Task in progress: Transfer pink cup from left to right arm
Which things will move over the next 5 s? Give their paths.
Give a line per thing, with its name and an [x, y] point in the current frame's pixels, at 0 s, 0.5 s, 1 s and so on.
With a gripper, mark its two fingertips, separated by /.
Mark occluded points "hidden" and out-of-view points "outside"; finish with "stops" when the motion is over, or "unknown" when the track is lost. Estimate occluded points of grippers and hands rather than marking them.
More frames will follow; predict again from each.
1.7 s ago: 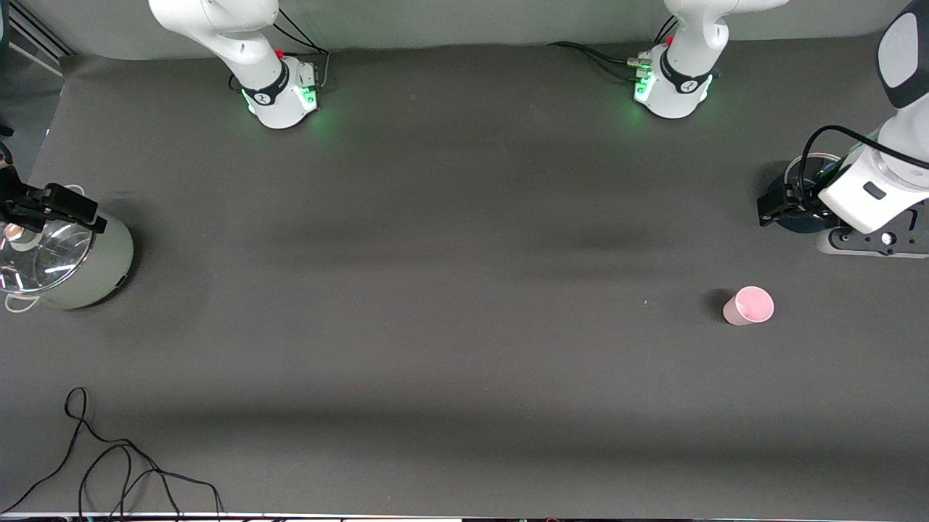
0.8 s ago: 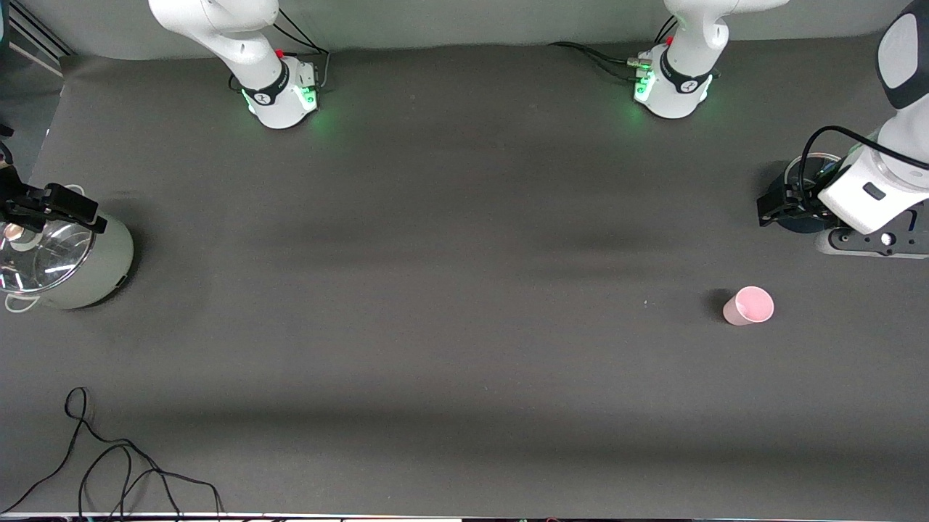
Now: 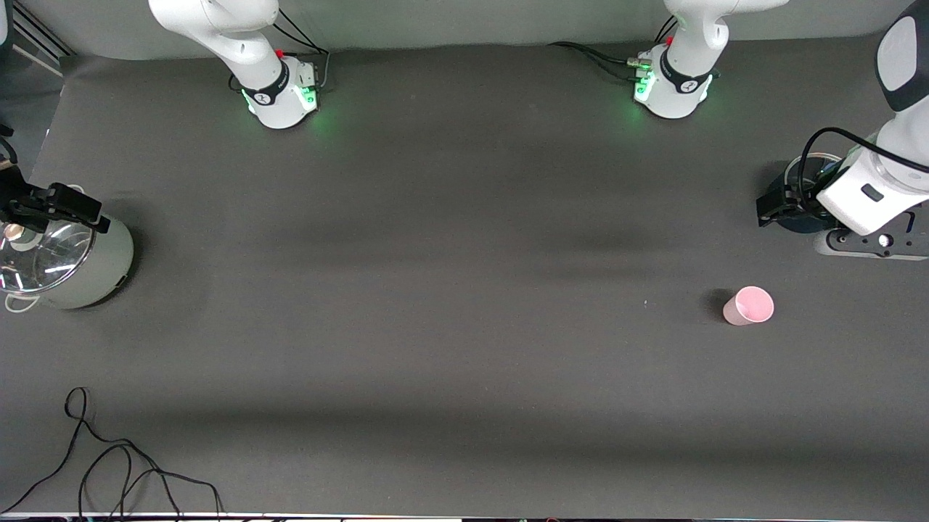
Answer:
robot's left gripper: [762, 221]/[822, 224] [764, 221]/[823, 225] [766, 219]/[826, 227] [812, 214]/[866, 240] [837, 232]/[872, 274] [822, 252]/[840, 296] [795, 266]/[804, 308] [776, 273]/[785, 312] [759, 284]/[768, 322] [746, 293]/[757, 330] [734, 292]/[743, 330]

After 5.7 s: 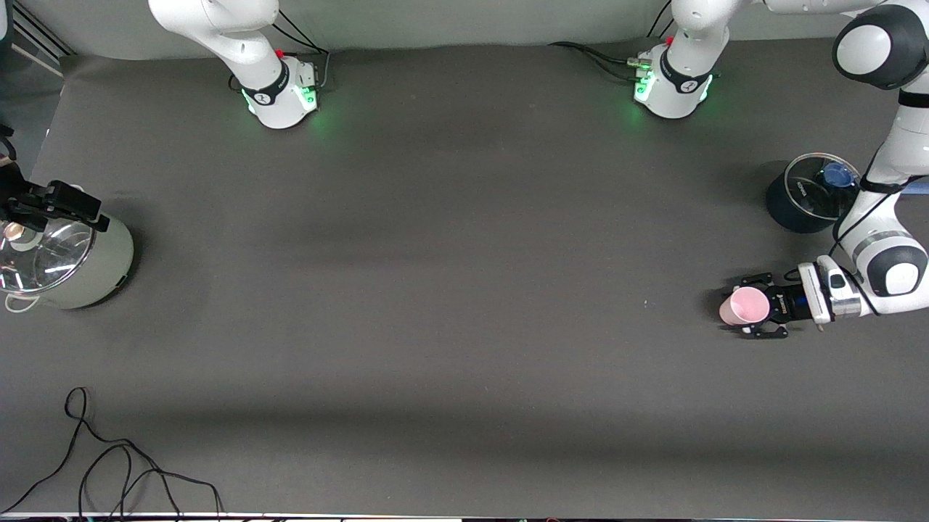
pink cup: [745, 306] [719, 315] [649, 348] [565, 380] [491, 380] [422, 339] [360, 292] [348, 275] stops
robot's left gripper: [723, 297]/[730, 327] [709, 307]/[714, 332] [630, 337]/[635, 365] [543, 370]/[553, 400] [471, 372]/[486, 403] [404, 346]/[421, 376] [345, 297]/[364, 326] [331, 280]/[349, 308] [333, 281]/[352, 308] [331, 277]/[351, 303] [336, 283]/[357, 309]
robot's right gripper: [47, 226]/[104, 226] [47, 226]/[104, 226] [47, 226]/[105, 226] [48, 226]/[105, 226] [50, 228]/[108, 227] [59, 235]/[115, 233] [119, 247]/[174, 238] [163, 267]/[219, 257] [226, 261]/[280, 262] [268, 261]/[319, 272] [282, 275]/[332, 287]

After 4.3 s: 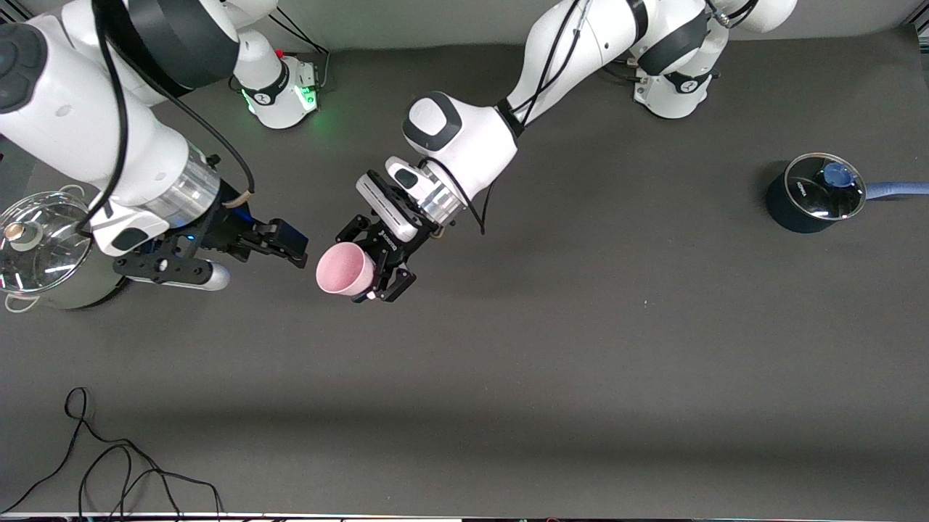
pink cup: [345, 270] [349, 272] [351, 274] [351, 274] [351, 274] [348, 276] [345, 276] [346, 276] [347, 276] [340, 278] [320, 284]
robot's left gripper: [331, 278]/[351, 304] [335, 282]/[356, 308] [336, 283]/[357, 309] [336, 284]/[358, 309] [336, 283]/[357, 309] [334, 281]/[355, 307] [332, 279]/[353, 305] [332, 280]/[354, 306] [333, 280]/[355, 306] [333, 279]/[357, 307] [335, 274]/[368, 313]
robot's right gripper: [250, 256]/[303, 263] [280, 273]/[331, 285] [282, 276]/[333, 286] [289, 265]/[344, 261] [282, 269]/[337, 263] [303, 277]/[328, 274] [312, 277]/[323, 275] [314, 277]/[324, 276] [318, 277]/[323, 277] [317, 278]/[322, 277] [308, 281]/[312, 281]

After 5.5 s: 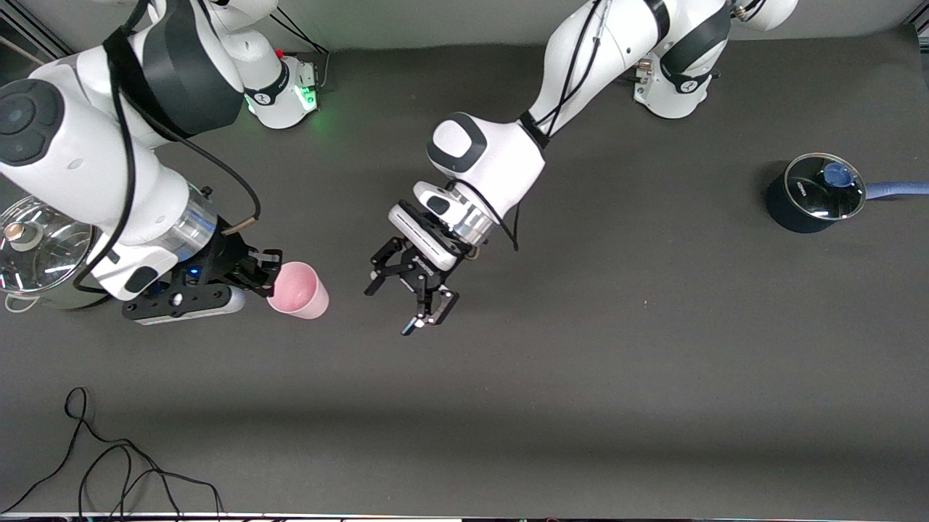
pink cup: [298, 290] [243, 295] [162, 297] [114, 304] [122, 326] [153, 344] [160, 346] [167, 348] stops
robot's left gripper: [368, 297]/[402, 334] [415, 292]/[444, 334] [553, 299]/[570, 351] [712, 256]/[719, 313] [784, 214]/[807, 269] [787, 213]/[843, 235] [759, 218]/[814, 225] [752, 225]/[807, 238] [729, 217]/[787, 230] [739, 220]/[799, 229] [739, 221]/[799, 227]
robot's right gripper: [268, 292]/[270, 291] [231, 298]/[233, 297] [116, 305]/[118, 304] [60, 312]/[62, 311] [94, 335]/[96, 334] [133, 352]/[134, 352] [139, 360]/[148, 355] [108, 363]/[144, 345] [65, 310]/[112, 294] [70, 250]/[123, 242] [65, 230]/[121, 225]

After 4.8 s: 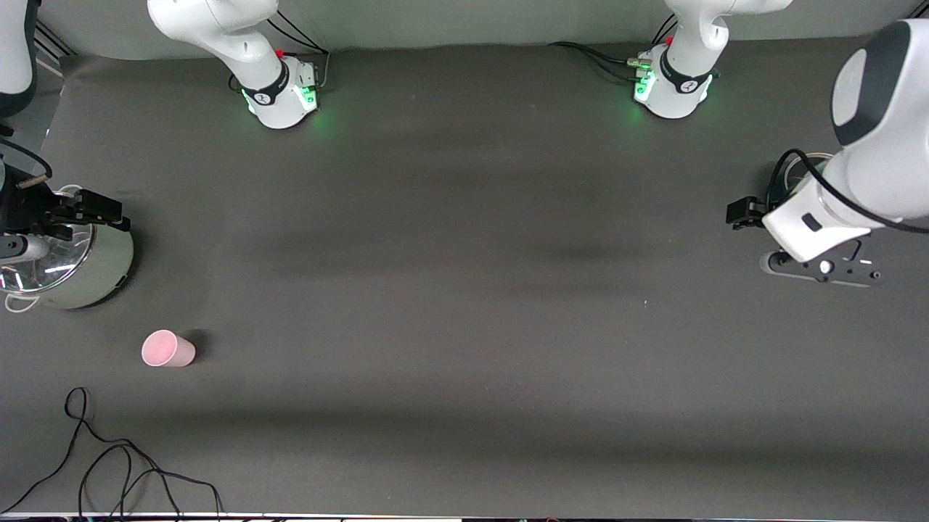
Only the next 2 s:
robot's left gripper: [738, 224]/[799, 231] [751, 229]/[814, 235] [754, 241]/[819, 248] [755, 249]/[817, 255] [751, 246]/[812, 252]
robot's right gripper: [72, 234]/[125, 226] [58, 228]/[114, 228] [56, 230]/[111, 232] [49, 230]/[104, 234] [45, 230]/[100, 234]

